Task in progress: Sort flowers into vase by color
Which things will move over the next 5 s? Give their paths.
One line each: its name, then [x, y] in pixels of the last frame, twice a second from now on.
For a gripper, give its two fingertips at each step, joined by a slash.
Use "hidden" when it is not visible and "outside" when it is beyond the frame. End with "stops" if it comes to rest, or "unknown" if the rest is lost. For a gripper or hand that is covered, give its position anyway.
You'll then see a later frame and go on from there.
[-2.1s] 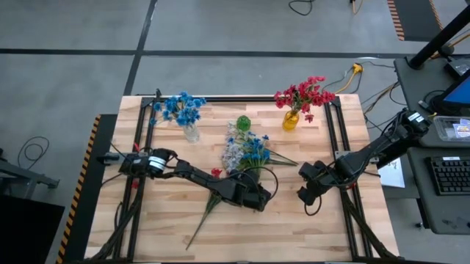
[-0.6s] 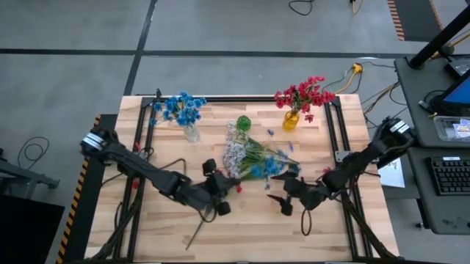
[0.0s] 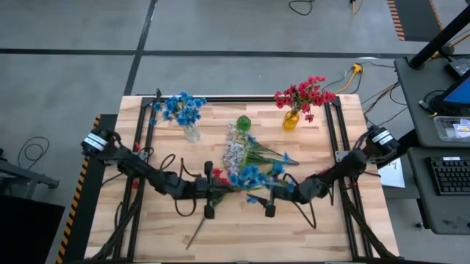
blue flower bunch: [251, 181] [252, 182] [253, 183] [256, 183] [257, 180] [255, 178] [250, 171] [228, 159] [187, 132] [186, 125] [185, 120]
robot's left gripper: [235, 188]/[235, 189] [236, 189]/[236, 189] [236, 184]/[236, 186] [234, 182]/[236, 195] [238, 178]/[239, 190] [242, 182]/[242, 185] [241, 181]/[241, 181] [224, 170]/[224, 170] [195, 141]/[195, 141] [194, 130]/[194, 130] [193, 121]/[193, 121]
robot's right gripper: [246, 193]/[249, 175] [236, 195]/[238, 175] [235, 187]/[236, 180] [237, 184]/[237, 183] [241, 182]/[241, 181] [241, 182]/[241, 181] [241, 186]/[242, 176] [248, 186]/[249, 171] [247, 185]/[248, 170] [245, 180]/[247, 165] [245, 177]/[247, 163]

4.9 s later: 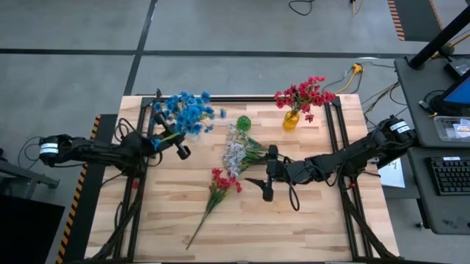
blue flower bunch: [185, 122] [183, 114] [182, 114] [180, 111] [181, 106] [184, 101] [184, 99] [187, 105] [183, 101] [170, 108] [165, 125]
robot's left gripper: [193, 123]/[193, 123] [191, 117]/[191, 117] [189, 117]/[189, 117] [185, 117]/[185, 117] [188, 113]/[188, 113] [191, 109]/[191, 109] [192, 107]/[192, 107] [193, 112]/[193, 112] [189, 109]/[189, 109] [183, 118]/[183, 118] [183, 135]/[183, 135]

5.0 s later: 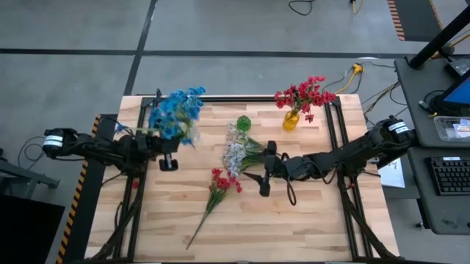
blue flower bunch: [165, 125] [189, 140] [206, 150] [215, 156] [210, 155] [205, 154] [210, 155] [213, 150] [190, 138] [172, 127] [173, 118]
robot's left gripper: [183, 135]/[183, 135] [198, 155]/[198, 155] [216, 166]/[216, 166] [217, 167]/[217, 167] [219, 156]/[220, 168] [219, 152]/[222, 168] [225, 154]/[227, 170] [225, 159]/[226, 160] [209, 147]/[209, 147] [188, 122]/[188, 122] [187, 115]/[187, 115]
robot's right gripper: [242, 172]/[245, 158] [227, 175]/[230, 160] [213, 177]/[215, 164] [215, 170]/[215, 170] [223, 170]/[223, 170] [228, 165]/[228, 165] [224, 166]/[224, 166] [224, 168]/[224, 164] [233, 155]/[237, 143] [245, 134]/[250, 122] [243, 134]/[248, 121]

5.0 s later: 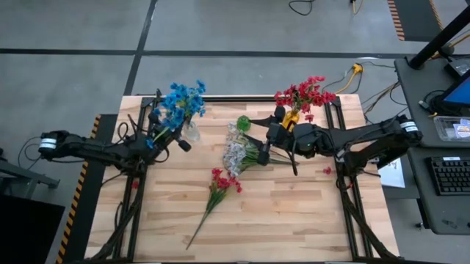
blue flower bunch: [173, 118] [173, 113] [173, 109] [176, 111] [179, 115] [180, 118] stops
robot's left gripper: [187, 115]/[187, 115] [184, 110]/[184, 110] [185, 111]/[185, 111] [186, 115]/[186, 115] [188, 117]/[188, 117] [190, 120]/[190, 120] [191, 120]/[193, 122] [191, 122]/[197, 129] [188, 124]/[194, 131] [188, 125]/[195, 132] [186, 126]/[192, 135]
robot's right gripper: [243, 134]/[248, 121] [243, 133]/[248, 121] [250, 107]/[257, 95] [254, 92]/[261, 80] [249, 97]/[256, 85] stops

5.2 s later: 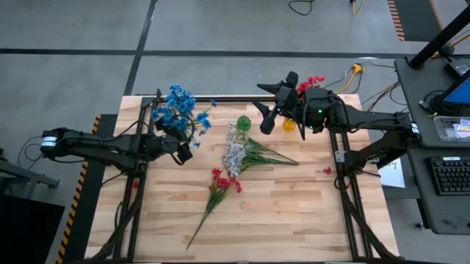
blue flower bunch: [180, 122] [179, 122] [177, 123] [173, 123] [171, 123] [170, 124] [167, 126] [162, 126] stops
blue flower bunch: [179, 107] [178, 107] [175, 109] [170, 111] [167, 111] [166, 112] [163, 113] [158, 114] stops
clear glass vase: [189, 138] [188, 138] [188, 139] [187, 140] [187, 141] [186, 142] [184, 143] [178, 145] stops
robot's left gripper: [186, 125]/[192, 136] [185, 124]/[192, 134] [182, 127]/[188, 138] [180, 126]/[186, 138] [182, 132]/[187, 144] [176, 136]/[181, 148] [171, 150]/[176, 160] [168, 144]/[173, 154] [168, 151]/[172, 161] [168, 152]/[172, 163] [169, 157]/[171, 168]
robot's right gripper: [250, 98]/[256, 86] [250, 102]/[257, 90] [251, 107]/[257, 95] stops

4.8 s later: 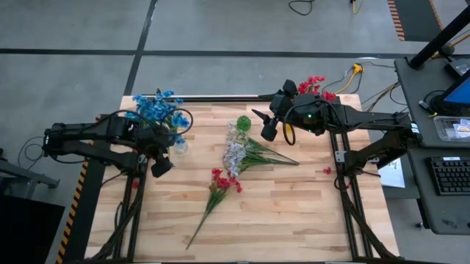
blue flower bunch: [160, 129] [161, 131] [161, 132] [160, 132] [159, 131] [158, 130] [155, 130] [152, 131] [151, 132] [151, 135] [148, 142]
blue flower bunch: [158, 114] [158, 114] [158, 114] [158, 114] [158, 114] [158, 114] [158, 114] [158, 114] [158, 114] [158, 115] [151, 120]
robot's left gripper: [168, 153]/[172, 164] [169, 157]/[173, 169] [167, 161]/[169, 175] [166, 155]/[168, 170] [165, 154]/[164, 170] [163, 153]/[162, 168] [157, 158]/[156, 172] [156, 159]/[158, 172] [157, 157]/[161, 168] [158, 162]/[164, 172] [153, 173]/[157, 182]
robot's right gripper: [253, 109]/[258, 98] [253, 109]/[258, 98] [252, 109]/[258, 98] [252, 114]/[257, 102] [246, 127]/[250, 115] [245, 129]/[248, 118] stops

